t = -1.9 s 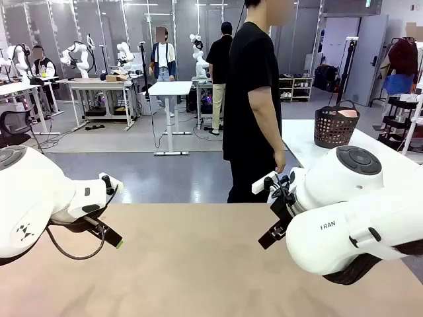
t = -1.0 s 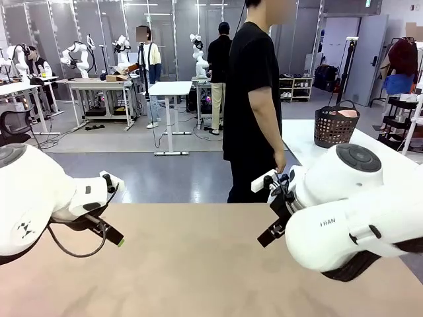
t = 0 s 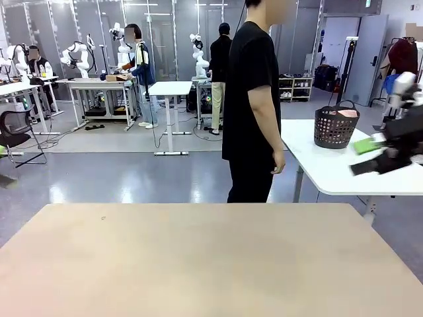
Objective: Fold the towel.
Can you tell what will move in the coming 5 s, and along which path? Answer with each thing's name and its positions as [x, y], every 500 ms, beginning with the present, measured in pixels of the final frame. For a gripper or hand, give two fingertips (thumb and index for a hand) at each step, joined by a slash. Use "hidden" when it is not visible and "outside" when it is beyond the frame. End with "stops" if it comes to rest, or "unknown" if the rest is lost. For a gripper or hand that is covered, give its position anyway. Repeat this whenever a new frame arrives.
black perforated basket: [336, 127] [336, 127] [336, 127] [336, 127] [327, 125] [304, 139] [290, 153] [306, 171] [321, 189] [325, 195] [325, 195]
pink towel: [337, 126] [337, 126] [337, 126] [337, 126] [328, 127] [305, 142] [289, 154] [304, 170] [318, 189] [321, 199] [320, 177]
hand on the left: [283, 168]/[277, 173] [282, 168]/[276, 173] [291, 154]/[286, 159] [331, 108]/[338, 122] [320, 120]/[325, 130] [288, 130]/[296, 143] [262, 130]/[269, 148] [271, 137]/[274, 156] [303, 154]/[314, 161] [320, 175]/[334, 177] [318, 162]/[322, 168]
hand on the right: outside outside outside outside [276, 141]/[274, 148] [278, 131]/[282, 136] [284, 130]/[291, 134] [303, 142]/[312, 145] [318, 157]/[327, 160] [322, 163]/[331, 165] [321, 162]/[331, 165]
robot's left gripper: outside/[10, 186] outside stops
robot's right gripper: [357, 172]/[361, 150] outside outside stops

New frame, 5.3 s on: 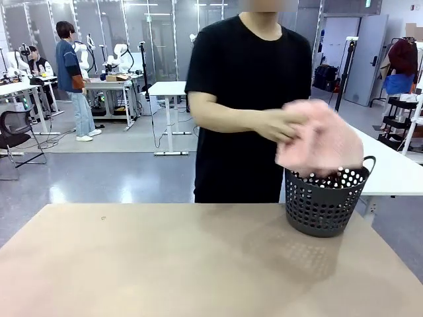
pink towel: [320, 139] [184, 242] [188, 239] [192, 236] [203, 216] [215, 198] [208, 176] [206, 183] [204, 189] stops
hand on the left: [308, 119]/[301, 133] [178, 190]/[166, 203] [206, 167]/[197, 177] [234, 144]/[229, 151] [219, 156]/[214, 166] [163, 168]/[167, 180] [136, 116]/[140, 124] [130, 128]/[133, 137] [123, 140]/[126, 149] [119, 144]/[122, 153] [117, 142]/[121, 151]
hand on the right: [322, 162]/[331, 165] [330, 162]/[334, 170] [290, 154]/[300, 165] [249, 147]/[267, 161] [239, 125]/[236, 133] [256, 139]/[260, 147] [284, 124]/[278, 130] [285, 134]/[279, 141] [286, 144]/[280, 151] [288, 146]/[282, 154] [290, 143]/[285, 151]

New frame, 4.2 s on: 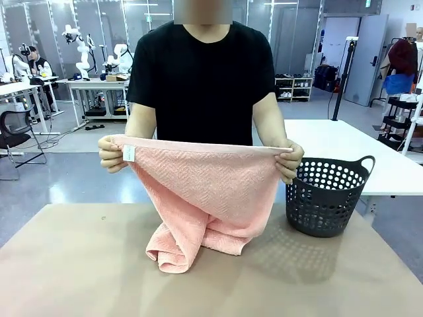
hand on the left: [121, 145]/[124, 154] [118, 143]/[122, 152] [116, 142]/[120, 150] [114, 141]/[119, 149] [115, 142]/[120, 150] [114, 141]/[120, 150] [112, 140]/[118, 148] [111, 139]/[117, 147] [112, 138]/[117, 146] stops
hand on the right: [287, 148]/[280, 155] [289, 145]/[283, 152] [291, 142]/[286, 150] [293, 140]/[288, 147] [295, 141]/[289, 148] [294, 139]/[289, 146] [292, 137]/[287, 144] [291, 137]/[286, 144] [293, 136]/[288, 143] [294, 133]/[288, 141] [295, 131]/[289, 139]
robot's left gripper: outside outside outside [31, 127]/[40, 100] [66, 140]/[74, 113] [70, 141]/[77, 115] [80, 139]/[89, 112] [118, 139]/[129, 114] [127, 136]/[138, 116] [132, 151]/[141, 132] [132, 160]/[139, 146]
robot's right gripper: outside outside [406, 108]/[407, 116] [349, 93]/[348, 120] [316, 91]/[315, 118] [313, 95]/[312, 121] [300, 102]/[301, 128] [285, 119]/[288, 143] [276, 125]/[279, 148] [273, 134]/[276, 155] [271, 147]/[273, 162]

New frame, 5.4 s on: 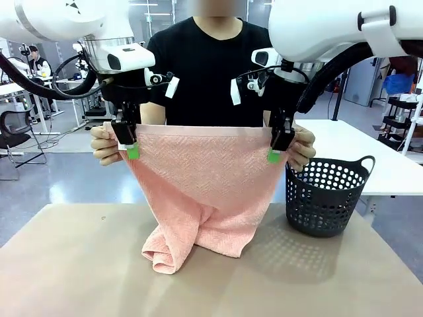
pink towel: [202, 185] [202, 186] [202, 186] [203, 186] [203, 186] [204, 185] [205, 184] [204, 179] [202, 169] [201, 167] [202, 180]
hand on the left: [110, 135]/[117, 143] [112, 135]/[118, 143] [112, 135]/[118, 143] [108, 151]/[118, 162] [167, 199]/[171, 212] [185, 180]/[189, 192] [203, 160]/[208, 172] [195, 138]/[200, 149] [146, 111]/[150, 121] [117, 103]/[121, 112] [115, 122]/[120, 129]
hand on the right: [295, 129]/[291, 137] [295, 130]/[291, 138] [295, 130]/[291, 138] [297, 132]/[294, 143] outside outside outside [258, 138]/[251, 149] [248, 106]/[244, 118] [248, 96]/[246, 107] [263, 117]/[264, 127]

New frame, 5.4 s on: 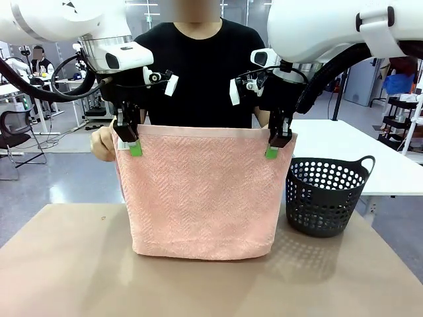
hand on the left: [114, 137]/[119, 143] [114, 121]/[101, 137] [114, 124]/[115, 136] [116, 124]/[117, 136] [117, 124]/[119, 136] [118, 124]/[121, 135] [118, 121]/[121, 132] [114, 122]/[118, 131] stops
hand on the right: [275, 135]/[279, 143] [291, 129]/[304, 147] [290, 131]/[290, 137] [290, 129]/[289, 137] [290, 126]/[288, 137] [290, 124]/[288, 137] [288, 122]/[283, 132] [289, 123]/[283, 132] [290, 121]/[284, 131] stops
robot's left gripper: [138, 155]/[139, 154] [138, 155]/[139, 154] [138, 155]/[139, 154] [139, 155]/[139, 154] [138, 155]/[139, 152] [134, 143]/[140, 130] [124, 116]/[132, 89] [124, 125]/[133, 97] [131, 129]/[140, 103] [140, 145]/[148, 123] [144, 158]/[148, 146]
robot's right gripper: [269, 157]/[269, 157] [269, 157]/[269, 157] [269, 157]/[269, 157] [269, 157]/[269, 157] [269, 154]/[270, 158] [271, 133]/[272, 144] [278, 91]/[281, 118] [277, 96]/[281, 127] [269, 103]/[273, 131] [262, 119]/[265, 142] [260, 137]/[262, 152]

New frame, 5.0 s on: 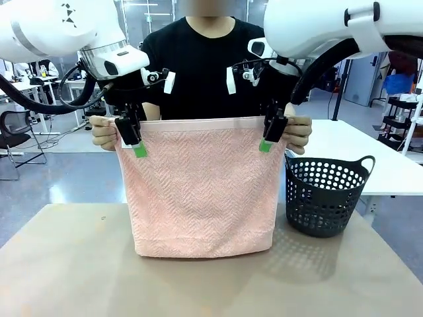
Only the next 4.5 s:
pink towel: [200, 185] [200, 185] [200, 185] [199, 186] [199, 182] [199, 163] [199, 148] [198, 157] [199, 161] [200, 163]
hand on the left: [110, 122]/[116, 131] [108, 136]/[117, 148] [107, 151]/[119, 164] [123, 193]/[133, 205] [148, 201]/[152, 214] [142, 147]/[145, 159] [127, 97]/[126, 108] [116, 108]/[106, 119] [116, 116]/[114, 130] [116, 121]/[120, 132]
hand on the right: [288, 120]/[284, 129] [288, 133]/[284, 144] [289, 147]/[284, 160] [285, 174]/[280, 187] outside outside [285, 107]/[289, 117] [282, 117]/[291, 129] [285, 120]/[282, 133] [284, 122]/[277, 133]
robot's right gripper: [260, 137]/[262, 152] [262, 141]/[262, 147] [261, 144]/[261, 144] stops

